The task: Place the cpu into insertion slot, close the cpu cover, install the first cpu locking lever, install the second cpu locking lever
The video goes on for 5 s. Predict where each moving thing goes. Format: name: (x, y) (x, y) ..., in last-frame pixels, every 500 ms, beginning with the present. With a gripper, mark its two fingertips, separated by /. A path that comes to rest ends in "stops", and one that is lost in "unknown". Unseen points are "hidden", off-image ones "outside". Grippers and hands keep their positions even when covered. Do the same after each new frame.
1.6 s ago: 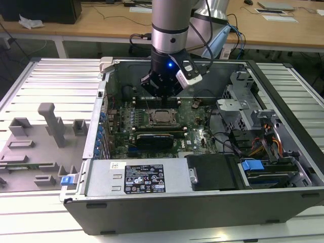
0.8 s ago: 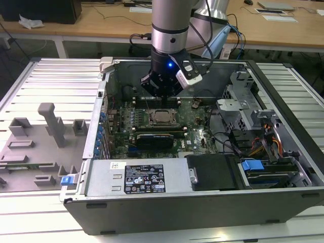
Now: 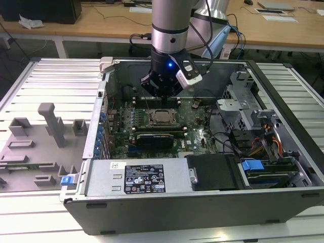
gripper: (164, 106)/(164, 106) (163, 106)/(163, 106) (160, 106)/(160, 106) (157, 106)/(157, 106) (152, 106)/(152, 106) (146, 106)/(146, 106) (143, 106)/(143, 106) (141, 105)/(141, 105) (139, 104)/(139, 104) (139, 100)/(139, 100) (139, 95)/(139, 95)

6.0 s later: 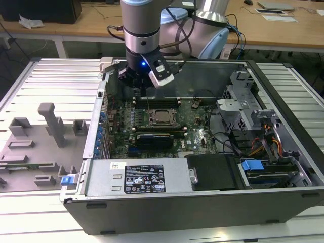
metal cpu locking lever: (148, 102) (154, 103) (159, 105) stops
gripper: (143, 95)/(143, 95) (149, 95)/(148, 95) (153, 95)/(153, 95) (159, 95)/(159, 95) (161, 95)/(161, 95) (163, 95)/(163, 95) (166, 96)/(165, 96) (169, 96)/(169, 96) (170, 96)/(170, 96) (168, 99)/(168, 99) (167, 102)/(167, 102)

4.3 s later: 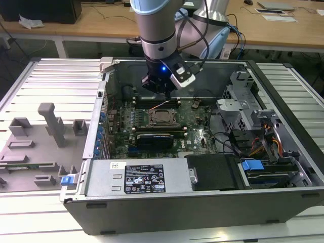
gripper: (169, 98)/(169, 98) (167, 101)/(167, 101) (167, 104)/(167, 104) (166, 103)/(166, 103) (166, 102)/(166, 102) (166, 102)/(165, 102) (166, 104)/(166, 104) (166, 104)/(166, 104) stops

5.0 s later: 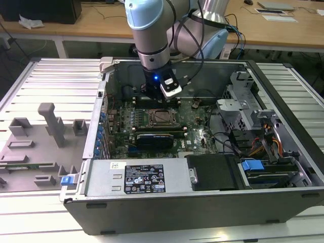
gripper: (166, 107)/(166, 107) (166, 108)/(166, 108) (166, 108)/(166, 108) (167, 108)/(167, 108) (167, 106)/(167, 107) (167, 106)/(167, 106) (168, 107)/(168, 107) (164, 108)/(164, 108) (163, 108)/(163, 108) (163, 110)/(163, 110) (163, 113)/(163, 113)

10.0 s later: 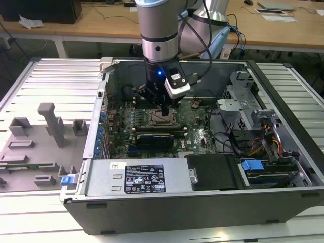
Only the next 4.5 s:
gripper: (165, 114)/(165, 114) (165, 117)/(165, 117) (162, 118)/(162, 118) (161, 120)/(161, 120) (161, 120)/(161, 120) (160, 121)/(160, 121) (159, 122)/(159, 122) (158, 123)/(157, 123) (154, 124)/(153, 124) (152, 124)/(152, 124)

